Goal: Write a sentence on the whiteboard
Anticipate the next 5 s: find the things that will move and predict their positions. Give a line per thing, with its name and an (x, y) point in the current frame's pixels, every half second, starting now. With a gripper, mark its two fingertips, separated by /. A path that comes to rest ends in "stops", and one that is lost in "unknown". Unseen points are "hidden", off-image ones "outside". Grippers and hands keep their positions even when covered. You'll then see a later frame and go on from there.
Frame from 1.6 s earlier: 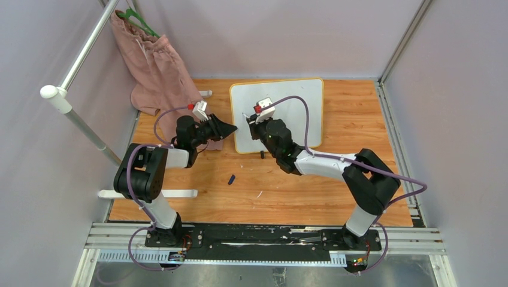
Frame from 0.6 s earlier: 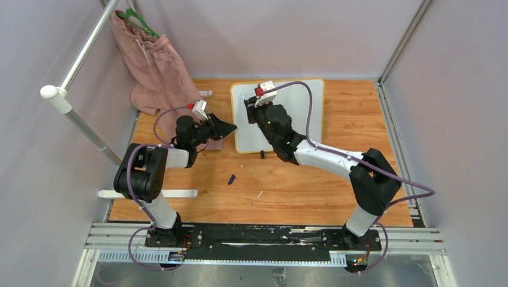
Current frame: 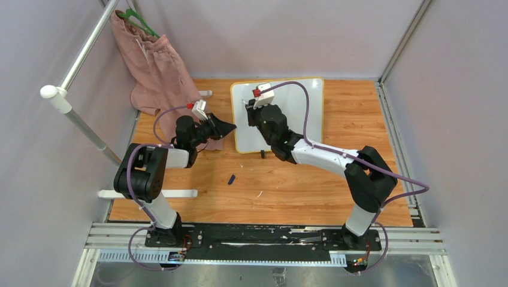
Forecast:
white marker pen: (248, 105) (250, 113) (253, 119) (257, 119) (267, 116) (278, 126) (291, 133) (316, 137) (328, 140) stops
robot's left gripper: (234, 126)/(235, 125) (234, 125)/(235, 125) (234, 125)/(235, 125) (235, 125)/(235, 125) (236, 129)/(237, 129) (228, 130)/(238, 130) (214, 133)/(234, 135) (241, 150)/(265, 147) (255, 163)/(276, 160) (263, 160)/(274, 159) (264, 158)/(271, 157)
robot's right gripper: (248, 105)/(249, 104) (249, 111)/(251, 110) (252, 117)/(254, 116) (257, 119)/(258, 119) (267, 113)/(269, 113) (279, 125)/(280, 125) (293, 133)/(294, 133) (318, 137)/(319, 137) (330, 140)/(332, 140) stops

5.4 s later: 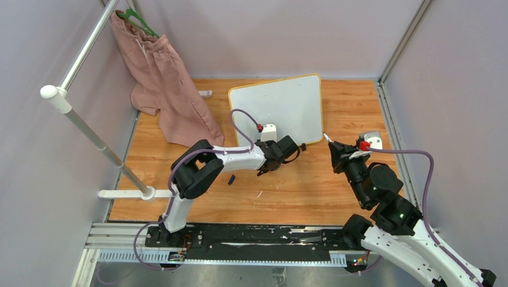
yellow-framed whiteboard: (277, 114) (273, 118) (268, 128) (275, 135) stops
white marker pen: (329, 140) (327, 142) (322, 143) (318, 147) (317, 146) (308, 143) (297, 145) (284, 144) (267, 140) (254, 138) (251, 135)
robot's left gripper: (264, 156)/(269, 155) (262, 157)/(265, 156) (253, 169)/(256, 168) (258, 176)/(261, 176) (253, 179)/(266, 179) (227, 153)/(249, 152) (211, 134)/(226, 130) (220, 125)/(233, 126) (227, 137)/(233, 137) (228, 139)/(232, 140) (231, 142)/(234, 143)
robot's right gripper: (331, 141)/(333, 141) (329, 141)/(331, 141) (323, 143)/(325, 143) (320, 146)/(322, 146) (319, 147)/(320, 146) (310, 144)/(312, 143) (300, 144)/(302, 143) (287, 144)/(289, 143) (269, 140)/(270, 139) (255, 138)/(257, 137) (251, 134)/(253, 133)

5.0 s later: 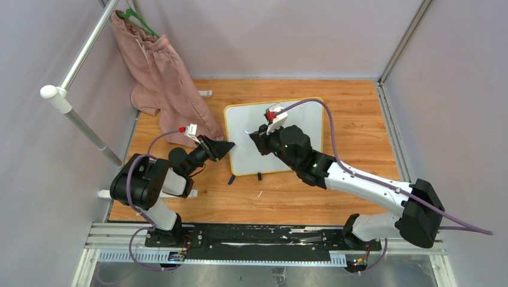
white marker pen: (251, 135) (247, 130) (246, 128) (249, 132) (246, 129) (243, 129) (243, 133) (244, 139) (245, 143) (249, 144) (254, 142)
robot's right gripper: (251, 134)/(253, 133) (246, 128)/(248, 127) (245, 126)/(246, 125) (248, 131)/(250, 130) (246, 129)/(247, 128) (242, 127)/(243, 126) (241, 129)/(243, 128) (243, 136)/(245, 135) (244, 143)/(246, 142) (249, 143)/(251, 142) (255, 141)/(257, 140)

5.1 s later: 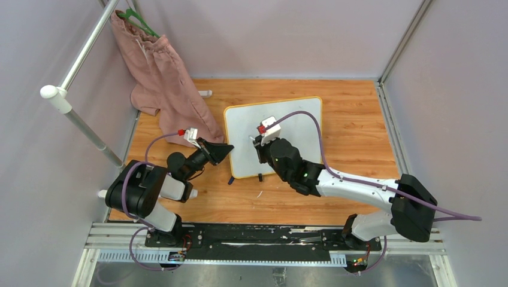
white marker pen: (256, 141) (254, 139) (254, 140) (258, 141) (259, 138) (255, 136) (254, 136) (268, 131) (264, 135) stops
robot's right gripper: (255, 140)/(256, 139) (253, 136)/(254, 135) (253, 139)/(255, 138) (258, 141)/(260, 140) (260, 135)/(261, 134) (254, 134)/(255, 133) (252, 135)/(253, 134) (268, 129)/(269, 128) (263, 132)/(265, 131) stops

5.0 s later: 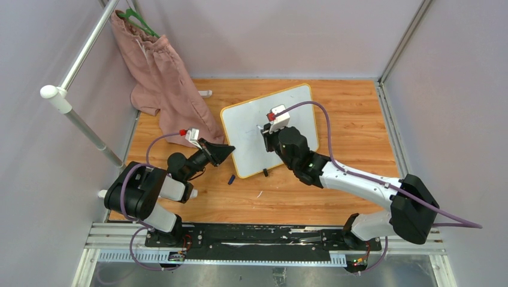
white marker pen: (264, 131) (267, 135) (268, 136) (269, 130) (269, 127) (273, 128) (277, 131) (276, 130) stops
robot's right gripper: (263, 129)/(265, 129) (267, 136)/(269, 135) (267, 134)/(269, 134) (269, 129)/(270, 128) (268, 124)/(269, 124) (275, 126)/(277, 125) stops

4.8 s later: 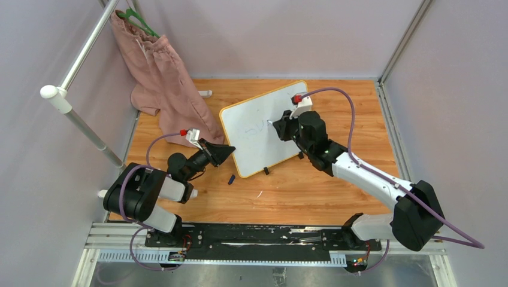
white marker pen: (275, 124) (275, 130) (282, 129) (290, 124) (297, 122) (286, 117) (284, 115) (286, 110) (286, 111) (287, 114) (290, 122)
robot's right gripper: (275, 123)/(276, 122) (276, 128)/(277, 128) (283, 128)/(284, 127) (290, 122)/(291, 122) (297, 121)/(298, 120) (286, 114)/(287, 114) (285, 113)/(287, 113) (286, 108)/(288, 107) (286, 109)/(287, 108) (288, 112)/(289, 112) (290, 120)/(291, 120)

